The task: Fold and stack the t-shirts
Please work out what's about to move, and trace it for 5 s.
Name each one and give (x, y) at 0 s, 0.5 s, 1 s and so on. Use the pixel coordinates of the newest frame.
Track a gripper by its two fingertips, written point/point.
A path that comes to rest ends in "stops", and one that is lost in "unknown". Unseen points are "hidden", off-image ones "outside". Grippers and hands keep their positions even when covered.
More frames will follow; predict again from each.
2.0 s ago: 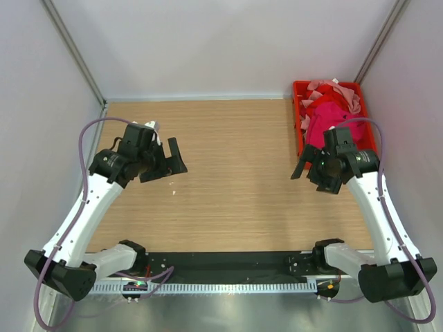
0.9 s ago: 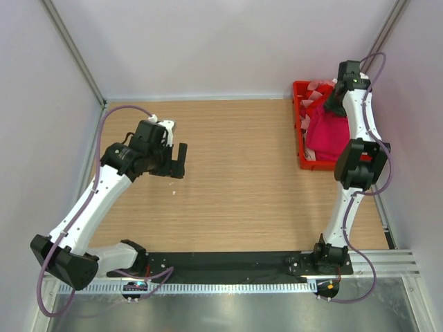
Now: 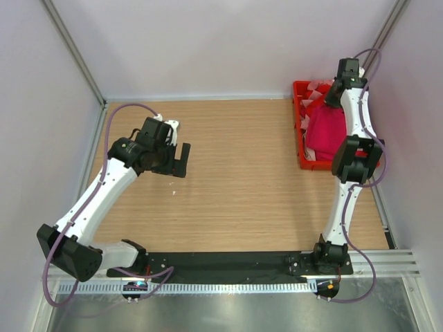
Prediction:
crimson t-shirt: (333, 128) (341, 107) (351, 80) (348, 93) (341, 113) (339, 119) (339, 119) (339, 119) (341, 113) (341, 45) (240, 157)
robot's left gripper: (160, 168)/(185, 173) (160, 169)/(186, 172) (159, 170)/(184, 173) (159, 170)/(185, 174) (161, 171)/(186, 174) (160, 171)/(186, 174) (160, 171)/(186, 174) (160, 171)/(185, 174) (160, 171)/(186, 174) (161, 175)/(186, 178) (149, 172)/(176, 173)
robot's right gripper: (329, 106)/(329, 106) (350, 68)/(350, 68) (384, 27)/(384, 27) (331, 93)/(346, 101) (328, 102)/(341, 108) (326, 98)/(338, 103) (330, 97)/(337, 101) (328, 102)/(333, 104) (338, 99)/(338, 99) (338, 0)/(338, 0) (271, 88)/(275, 91)

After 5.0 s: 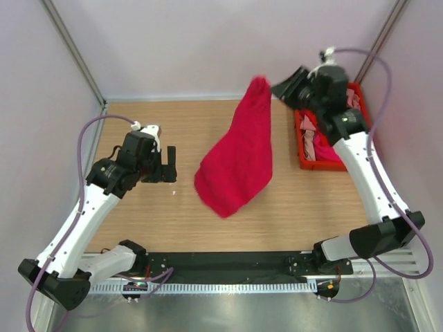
crimson t-shirt: (239, 158) (226, 189) (226, 189) (226, 189) (226, 188) (223, 183) (214, 171) (228, 181) stops
robot's left gripper: (149, 172)/(176, 173) (168, 174)/(192, 175) (176, 178)/(197, 177) (185, 174)/(202, 174) (192, 176)/(197, 176) (182, 155)/(182, 155) (149, 160)/(150, 160) (150, 175)/(150, 175) (151, 171)/(151, 171) stops
robot's right gripper: (271, 88)/(275, 91) (260, 145)/(267, 148) (245, 136)/(258, 140) (248, 138)/(259, 140) (251, 138)/(253, 138) (258, 130)/(259, 130) (270, 158)/(273, 159) (265, 178)/(281, 181) (259, 178)/(270, 181) (254, 188)/(267, 189) (241, 145)/(253, 146)

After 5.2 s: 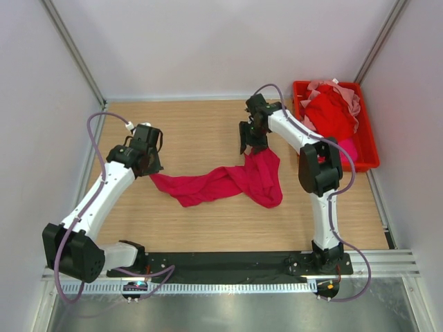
crimson t-shirt: (228, 181) (228, 181) (221, 168) (224, 150) (250, 130) (255, 136) (226, 185) (226, 185) (226, 180) (227, 159) (224, 158)
robot's left gripper: (153, 169)/(153, 169) (153, 169)/(153, 169) (144, 158)/(144, 158) (152, 163)/(152, 163) (202, 186)/(202, 186) (198, 212)/(208, 212) (155, 201)/(176, 191) (162, 194)/(187, 187) (153, 186)/(170, 181) (155, 202)/(170, 198) (163, 203)/(173, 200)
robot's right gripper: (242, 153)/(253, 153) (241, 155)/(248, 155) (242, 136)/(242, 136) (273, 66)/(273, 66) (325, 8)/(325, 8) (200, 57)/(200, 57) (180, 165)/(195, 168) (247, 192)/(264, 193) (260, 194)/(268, 194) (245, 144)/(261, 144) (264, 177)/(282, 177)

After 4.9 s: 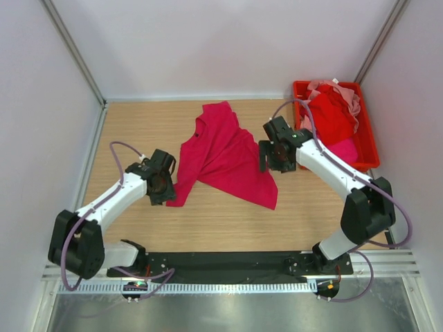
crimson t-shirt: (224, 158) (224, 158) (224, 158) (224, 158) (224, 158) (223, 155) (221, 149) (210, 139) (180, 129) (179, 128) (191, 93)
robot's left gripper: (163, 203)/(172, 200) (161, 206)/(172, 201) (165, 203)/(171, 200) (172, 200)/(172, 200) (170, 199)/(170, 199) (168, 198)/(168, 198) (153, 163)/(154, 163) (113, 100)/(113, 100) (36, 87)/(36, 87) (40, 39)/(40, 39) outside
robot's right gripper: (263, 171)/(281, 172) (266, 187)/(284, 188) (266, 189)/(283, 190) (270, 203)/(282, 204) (269, 206)/(280, 207) (274, 206)/(274, 206) (279, 155)/(279, 155) (290, 90)/(290, 90) (316, 67)/(316, 67) (302, 40)/(302, 40) (284, 20)/(284, 20)

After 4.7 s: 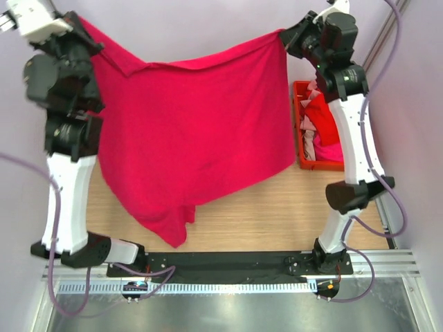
crimson t-shirt: (188, 127) (192, 68) (182, 120) (185, 186) (184, 183) (183, 150) (163, 155) (200, 186) (210, 172) (207, 158) (209, 158)
robot's left gripper: (72, 10)/(72, 10) outside (90, 147)/(90, 147) (111, 202)/(111, 202) (113, 188)/(113, 188) (86, 114)/(86, 114) outside (89, 75)/(90, 75) (151, 104)/(151, 104) (158, 98)/(158, 98) (153, 107)/(153, 107)
robot's right gripper: (282, 32)/(282, 32) (291, 24)/(291, 24) (279, 128)/(279, 128) (279, 189)/(279, 189) (281, 172)/(281, 172) (288, 107)/(288, 107) (324, 83)/(324, 83) (301, 82)/(301, 82) (275, 110)/(275, 110) (275, 106)/(275, 106) (278, 105)/(278, 105)

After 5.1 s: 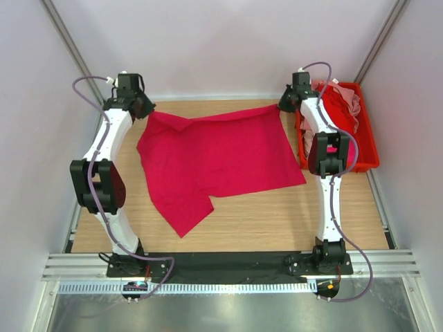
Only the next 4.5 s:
crimson t-shirt: (210, 158) (212, 162) (213, 164) (213, 164) (213, 164) (214, 172) (209, 182) stops
robot's left gripper: (152, 110)/(152, 110) (158, 140)/(158, 140) (151, 154)/(160, 146) (147, 152)/(158, 144) (151, 171)/(157, 166) (141, 185)/(148, 180) (124, 183)/(133, 176) (140, 152)/(149, 144) (151, 174)/(157, 169) (154, 175)/(160, 170)
robot's right gripper: (278, 108)/(278, 108) (279, 113)/(279, 113) (275, 117)/(283, 120) (271, 123)/(286, 129) (248, 160)/(265, 160) (251, 179)/(268, 177) (247, 179)/(266, 177) (268, 142)/(286, 147) stops

